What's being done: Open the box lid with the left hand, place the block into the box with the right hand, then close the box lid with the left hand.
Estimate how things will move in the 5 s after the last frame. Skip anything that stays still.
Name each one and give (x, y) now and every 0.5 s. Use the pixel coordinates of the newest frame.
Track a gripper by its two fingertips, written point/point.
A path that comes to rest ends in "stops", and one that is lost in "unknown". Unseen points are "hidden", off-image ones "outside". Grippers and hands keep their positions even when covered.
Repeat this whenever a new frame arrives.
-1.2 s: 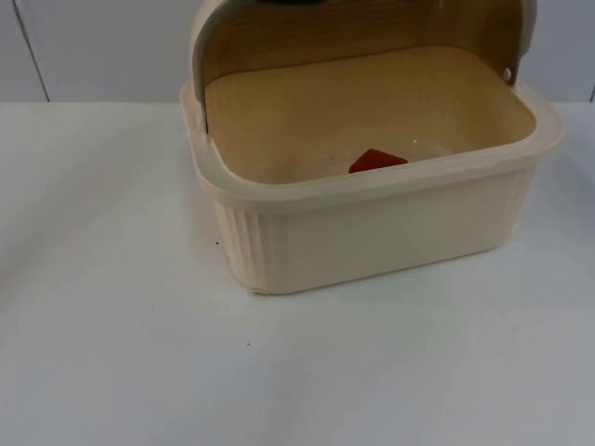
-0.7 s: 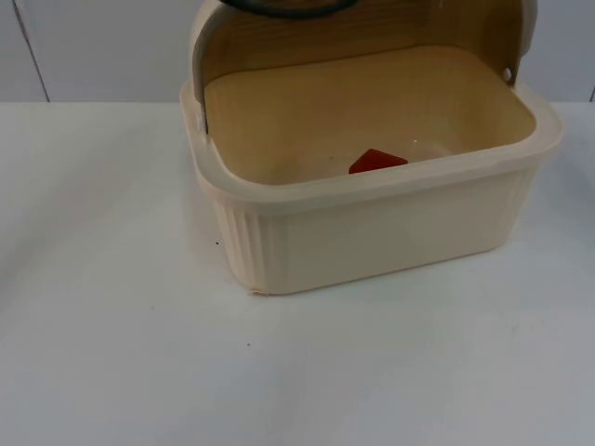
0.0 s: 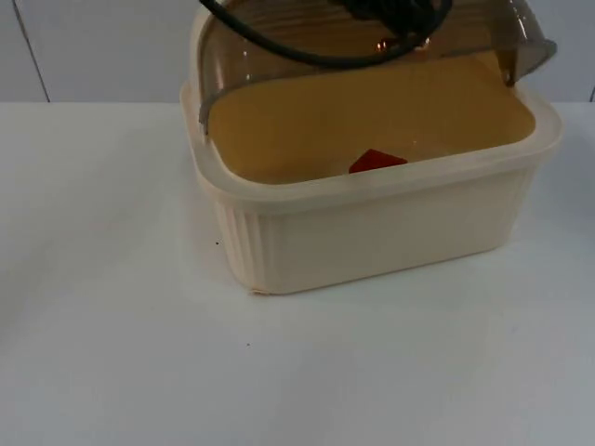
amber translucent box lid: (364, 35) (370, 66) (371, 78) (371, 86) stops
left black gripper: (416, 39)/(428, 28) (425, 119)/(438, 104) (435, 150)/(450, 135) (451, 161)/(465, 142) outside outside outside outside outside outside outside

